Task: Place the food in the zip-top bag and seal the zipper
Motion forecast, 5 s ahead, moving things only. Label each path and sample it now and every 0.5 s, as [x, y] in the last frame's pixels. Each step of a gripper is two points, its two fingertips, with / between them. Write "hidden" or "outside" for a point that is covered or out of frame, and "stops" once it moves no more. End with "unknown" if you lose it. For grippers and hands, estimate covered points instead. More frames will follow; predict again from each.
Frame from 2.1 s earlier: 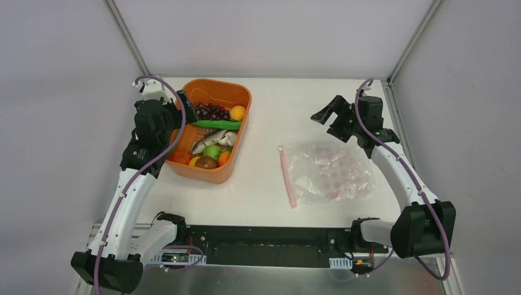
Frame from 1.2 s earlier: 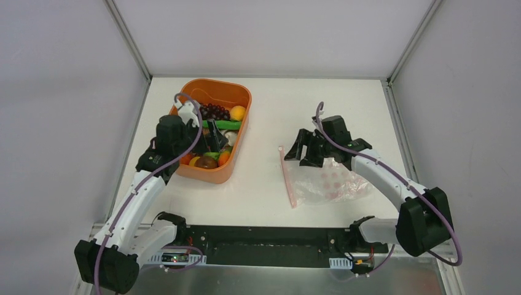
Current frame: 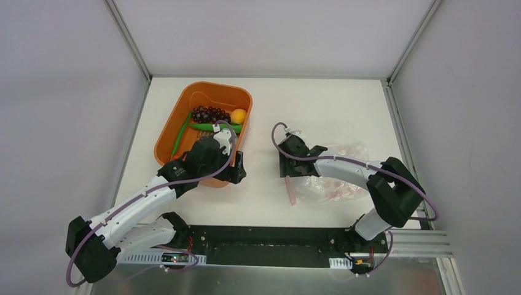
orange plastic basket: [204, 134] [204, 134] [204, 134] [204, 134] [217, 135] [217, 135] [213, 134] [203, 133] stops
clear zip-top bag with pink zipper: [326, 174] [329, 173] [327, 172] [323, 163] [325, 157] [330, 159] [334, 160] [328, 161] [322, 159] [315, 156] [311, 153]
robot's left gripper: [228, 167]/[246, 173] [212, 158]/[233, 162] [219, 156]/[239, 161] [234, 153]/[253, 161] [258, 146]/[277, 154] [266, 142]/[284, 151] [263, 146]/[281, 153] [270, 152]/[288, 158] [290, 157]/[294, 158] [274, 149]/[274, 149] [282, 147]/[282, 147]
robot's right gripper: [283, 173]/[297, 172] [288, 170]/[291, 170] [287, 168]/[287, 168] [288, 155]/[288, 155] [300, 143]/[300, 143] [305, 147]/[305, 147] [310, 147]/[310, 147] [300, 151]/[300, 151] [300, 151]/[300, 151] [315, 141]/[315, 141] [305, 146]/[307, 147]

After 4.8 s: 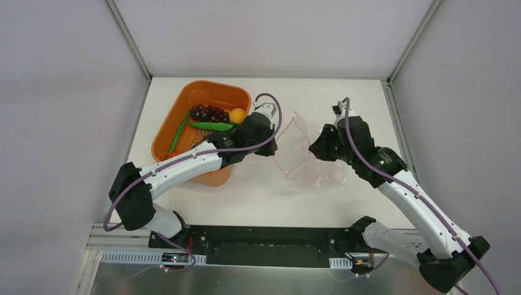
clear zip-top bag with pink zipper: [311, 154] [312, 152] [311, 152] [304, 152] [299, 148] [304, 150] stops
green cucumber: [214, 126] [214, 126] [214, 126] [214, 126] [214, 126] [214, 126] [214, 126] [214, 126] [214, 126] [205, 126] [203, 125]
robot's left gripper: [277, 147]/[277, 147] [285, 147]/[285, 147] [286, 146]/[286, 146] [272, 143]/[272, 143] [260, 143]/[264, 144] [250, 136]/[270, 143] [199, 127]/[224, 121] [207, 133]/[222, 118] [218, 131]/[225, 121] [213, 129]/[215, 128] [206, 129]/[206, 129]
robot's right gripper: [311, 147]/[311, 147] [297, 147]/[304, 148] [293, 143]/[302, 144] [305, 142]/[305, 142] [312, 140]/[312, 140] [302, 142]/[302, 142] [298, 142]/[298, 142] [298, 141]/[298, 141] [298, 142]/[298, 142] stops

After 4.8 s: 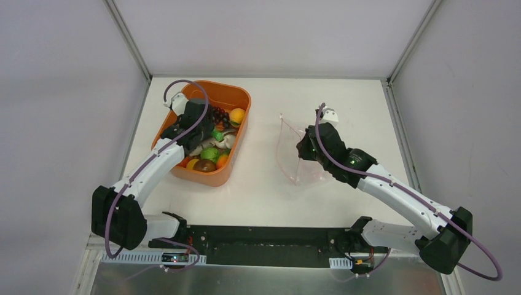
green cucumber: [200, 125] [207, 126] [213, 127] [213, 127] [213, 127] [213, 127] [214, 125] [214, 124] [213, 125] [210, 127] [207, 134]
robot's left gripper: [206, 125]/[208, 124] [199, 134]/[213, 127] [214, 133]/[226, 120] [221, 128]/[222, 125] [208, 133]/[216, 124] [221, 129]/[228, 119] [220, 129]/[228, 118] [220, 129]/[226, 120] [221, 129]/[226, 123] [217, 131]/[219, 130] [213, 134]/[216, 132]

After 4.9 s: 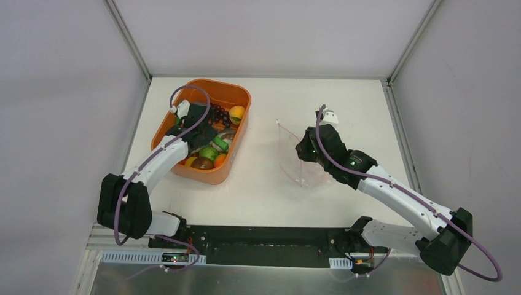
green cucumber: [204, 132] [223, 144] [243, 157] [261, 164] [274, 159] [279, 155] [294, 159] [305, 162] stops
robot's left gripper: [211, 135]/[214, 133] [222, 129]/[225, 128] [231, 131]/[234, 131] [254, 179]/[256, 180] [272, 168]/[275, 168] [277, 162]/[280, 161] [275, 157]/[287, 157] [258, 141]/[274, 145] [198, 133]/[223, 129] [194, 122]/[213, 108] [202, 113]/[215, 97]
robot's right gripper: [297, 146]/[299, 146] [297, 147]/[298, 147] [295, 147]/[297, 147] [294, 145]/[295, 145] [291, 145]/[292, 146] [291, 149]/[291, 149] [291, 149]/[291, 149] [306, 132]/[307, 132] [303, 139]/[304, 139] [300, 142]/[300, 142] [298, 143]/[299, 143]

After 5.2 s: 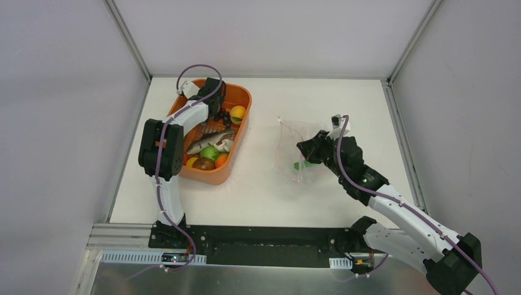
clear zip-top bag with pink zipper: [306, 151] [307, 152] [307, 152] [307, 152] [305, 150] [302, 149] [302, 150] [305, 149] [307, 146] [308, 143] [305, 139]
green cucumber: [309, 163] [310, 162] [310, 163] [310, 163] [309, 162] [309, 160] [306, 159] [309, 159] [313, 159] [317, 158] [314, 145]
bunch of dark red grapes: [212, 114] [212, 114] [209, 109] [210, 104] [233, 101] [266, 104] [282, 112] [286, 119] [290, 123] [295, 129] [303, 153]
robot's left gripper: [203, 117]/[215, 102] [212, 112]/[213, 111] [211, 109]/[212, 108] [211, 104]/[212, 103] [232, 101]/[233, 101] [268, 103]/[268, 103] [282, 109]/[283, 109] [284, 119]/[285, 119] [288, 126]/[289, 126] [287, 130]/[297, 134] [284, 129]/[297, 136]
robot's right gripper: [298, 143]/[299, 143] [300, 142]/[300, 142] [301, 142]/[302, 142] [301, 142]/[301, 143] [298, 138]/[298, 138] [294, 132]/[295, 132] [294, 128]/[295, 129] [300, 122]/[300, 122] [303, 118]/[303, 118] [308, 117]/[308, 117] [314, 116]/[314, 116]

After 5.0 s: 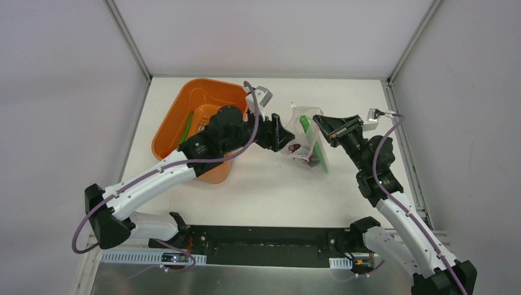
orange plastic basket: [203, 130] [203, 130] [203, 130] [205, 132] [211, 138] stops
clear zip-top bag with pink zipper: [305, 139] [303, 145] stops
grey toy fish: hidden [208, 141] [208, 141] [209, 143] [214, 148] [216, 150] [216, 151] [214, 151] [211, 151] [210, 151] [207, 151]
robot's left gripper: [281, 127]/[295, 135] [226, 120]/[251, 124] [206, 116]/[228, 111] [204, 133]/[225, 127] [210, 155]/[231, 154] [207, 144]/[231, 145] [218, 140]/[238, 144] [221, 142]/[227, 144] [218, 141]/[224, 142] [214, 142]/[231, 149] [220, 147]/[224, 149]
robot's right gripper: [315, 115]/[315, 116] [311, 123]/[311, 123] [309, 128]/[309, 128] [311, 130]/[311, 130] [311, 131]/[311, 132] [307, 127]/[307, 128] [306, 125]/[306, 125] [308, 121]/[309, 122] [311, 123]/[311, 123] [308, 126]/[309, 126] [305, 124]/[305, 125]

